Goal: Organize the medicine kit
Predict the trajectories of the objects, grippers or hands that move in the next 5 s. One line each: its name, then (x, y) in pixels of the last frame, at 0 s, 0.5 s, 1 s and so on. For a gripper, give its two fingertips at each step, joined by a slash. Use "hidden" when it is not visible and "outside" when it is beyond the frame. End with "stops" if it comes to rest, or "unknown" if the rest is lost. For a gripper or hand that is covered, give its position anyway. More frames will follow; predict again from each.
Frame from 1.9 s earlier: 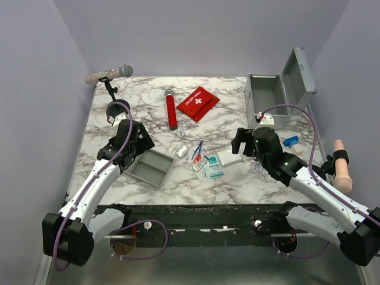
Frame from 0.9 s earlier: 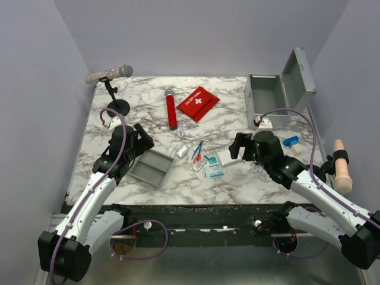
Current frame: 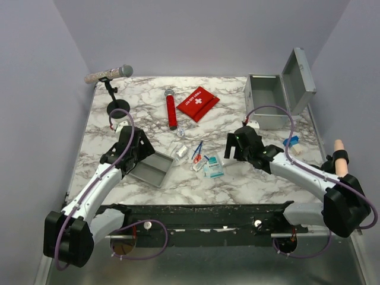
white gauze packet: (229, 157) (229, 157) (229, 156) (226, 151) (217, 153) (210, 155) (201, 149) (195, 147) (189, 152) (158, 148) (131, 155)
robot's left gripper: (137, 156)/(152, 148) (140, 155)/(154, 147) (142, 155)/(156, 148) (147, 148)/(161, 142) (187, 144)/(201, 155) (189, 140)/(204, 153) (182, 148)/(195, 153) (187, 150)/(197, 151) (186, 152)/(190, 152) (156, 148)/(156, 148) (124, 154)/(124, 154)
robot's right gripper: (227, 151)/(245, 153) (235, 148)/(252, 153) (231, 153)/(239, 155) (233, 150)/(234, 150) (215, 145)/(216, 145) (213, 150)/(214, 149) (207, 146)/(208, 146) (201, 144)/(201, 144) (195, 146)/(199, 145) (195, 145)/(210, 142) (201, 155)/(215, 151)

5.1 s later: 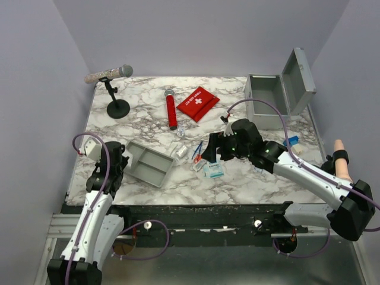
robot's left gripper: (121, 156)/(121, 156) (126, 147)/(126, 147) (119, 162)/(131, 149) (124, 150)/(129, 144) (164, 146)/(178, 143) (172, 143)/(190, 143) (176, 146)/(192, 147) (177, 147)/(191, 151) (180, 151)/(186, 152) (176, 142)/(180, 143) (156, 162)/(160, 161)
robot's right gripper: (202, 156)/(216, 152) (202, 156)/(216, 152) (202, 157)/(216, 153) (202, 158)/(216, 153) (208, 157)/(223, 154) (213, 165)/(229, 162) (216, 168)/(231, 165) (217, 168)/(233, 165) stops

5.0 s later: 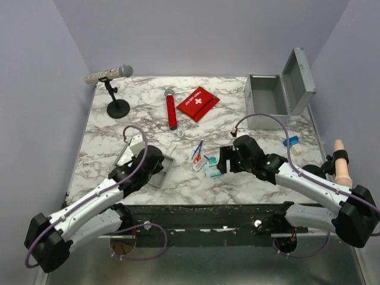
robot's left gripper: (157, 162)/(160, 161) (149, 164)/(151, 161) (147, 162)/(148, 158) (152, 160)/(155, 147) (145, 154)/(155, 138) (152, 157)/(166, 147) (155, 158)/(169, 150) (155, 158)/(168, 150) (153, 158)/(166, 149) (149, 157)/(163, 148) (141, 157)/(155, 148)
robot's right gripper: (218, 166)/(233, 163) (216, 166)/(231, 163) (215, 165)/(230, 162) (215, 166)/(230, 162) (216, 166)/(231, 162) (210, 155)/(224, 154) (237, 152)/(252, 155) (252, 151)/(268, 158) (249, 161)/(262, 166) (245, 158)/(251, 159) (213, 154)/(218, 152)

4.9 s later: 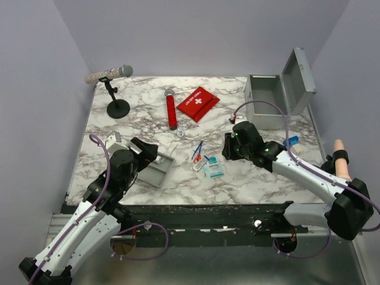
small clear packet of swabs: hidden (183, 143) hidden hidden hidden (159, 157) (159, 159) hidden hidden (154, 160) hidden
robot's left gripper: (142, 155)/(156, 146) (138, 161)/(151, 151) (135, 163)/(148, 152) (132, 164)/(145, 153) (132, 164)/(145, 153) (132, 163)/(145, 153) (132, 163)/(145, 153) (133, 165)/(147, 154) (134, 165)/(147, 154) (134, 164)/(147, 154) (121, 159)/(133, 149)
robot's right gripper: (223, 153)/(228, 152) (185, 152)/(189, 149) (171, 149)/(174, 146) (160, 152)/(162, 148) (159, 163)/(166, 152) (163, 155)/(167, 150) (163, 159)/(165, 156) (160, 160)/(161, 158) (166, 160)/(166, 160) (162, 150)/(162, 150) (155, 167)/(155, 167)

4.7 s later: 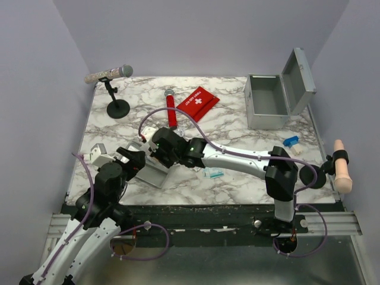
small clear packet of swabs: (154, 160) hidden hidden hidden hidden hidden (151, 176) hidden (155, 177) stops
robot's left gripper: (130, 162)/(143, 152) (119, 158)/(131, 148) (114, 160)/(127, 149) (114, 162)/(127, 151) (117, 157)/(129, 147) (117, 157)/(128, 146) (116, 157)/(128, 146) (116, 157)/(128, 146) (119, 154)/(130, 144) (139, 150)/(152, 141) (141, 149)/(155, 140)
robot's right gripper: (159, 159)/(159, 159) (153, 166)/(153, 166) (150, 166)/(150, 166) (151, 167)/(151, 167) (157, 179)/(157, 179) (159, 180)/(162, 174) (150, 176)/(150, 176) (154, 180)/(154, 180) (159, 151)/(170, 143) (197, 110)/(208, 112) (193, 101)/(203, 105)

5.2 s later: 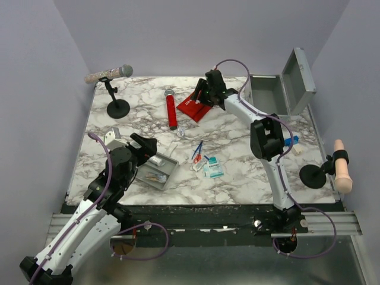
red first aid pouch: (198, 104) (197, 106) (199, 113) (201, 117) stops
small clear tape roll: (181, 132) (181, 132) (180, 134) (180, 136) (180, 136) (181, 136) (181, 142) (180, 147) hidden hidden (170, 165)
robot's left gripper: (141, 148)/(155, 140) (142, 149)/(157, 141) (142, 149)/(156, 141) (144, 151)/(158, 143) (144, 152)/(157, 144) (143, 152)/(157, 144) (143, 152)/(157, 144) (140, 154)/(154, 146) (136, 156)/(150, 148) stops
robot's right gripper: (190, 99)/(200, 103) (194, 111)/(203, 115) (203, 120)/(203, 120) (213, 126)/(218, 127) (174, 124)/(185, 123) (181, 133)/(190, 132) (189, 138)/(189, 138) (171, 151)/(171, 151) (168, 156)/(168, 155) (167, 166)/(171, 158) (168, 154)/(169, 152)

